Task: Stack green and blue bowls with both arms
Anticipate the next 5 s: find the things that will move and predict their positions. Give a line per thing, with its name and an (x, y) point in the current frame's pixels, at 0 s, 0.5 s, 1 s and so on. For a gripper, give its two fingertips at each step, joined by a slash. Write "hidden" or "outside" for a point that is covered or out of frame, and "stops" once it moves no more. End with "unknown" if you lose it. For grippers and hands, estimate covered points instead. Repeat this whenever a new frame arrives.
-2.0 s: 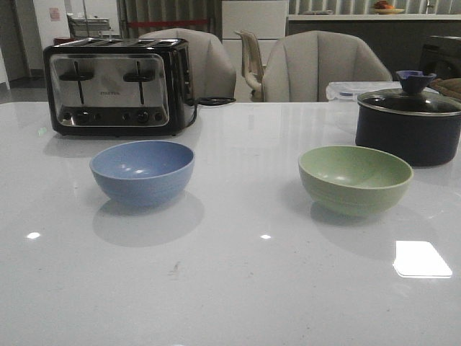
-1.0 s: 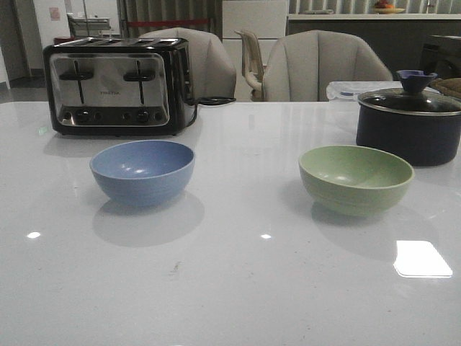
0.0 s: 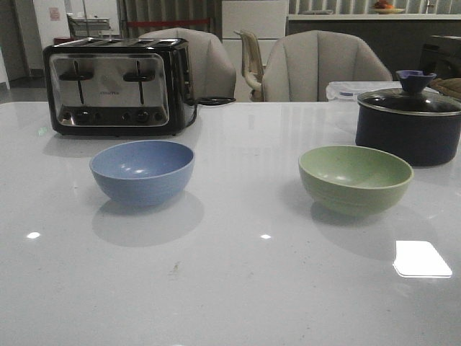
green bowl: (356, 180) (356, 180) (356, 180) (356, 180) (356, 180) (360, 172) (266, 175) (246, 206) stops
robot's right gripper: outside outside outside (388, 161)/(430, 162) (385, 191)/(410, 191) (390, 174)/(405, 174) (300, 172)/(314, 172) (275, 202)/(293, 201) (272, 186)/(300, 184) (372, 76)/(404, 73) outside

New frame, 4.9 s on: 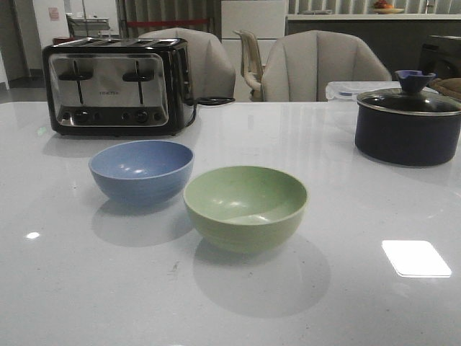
blue bowl: (143, 173) (143, 173) (143, 173) (142, 173) (137, 167) (153, 87) (225, 122) (244, 168) (243, 185) stops
robot's left gripper: outside outside/(4, 76) (66, 123)/(103, 129) (98, 175)/(128, 180) (105, 163)/(114, 165) (106, 68)/(116, 70) (193, 112)/(203, 113) (207, 165)/(216, 167) (191, 162)/(228, 169) (132, 38)/(175, 38) outside

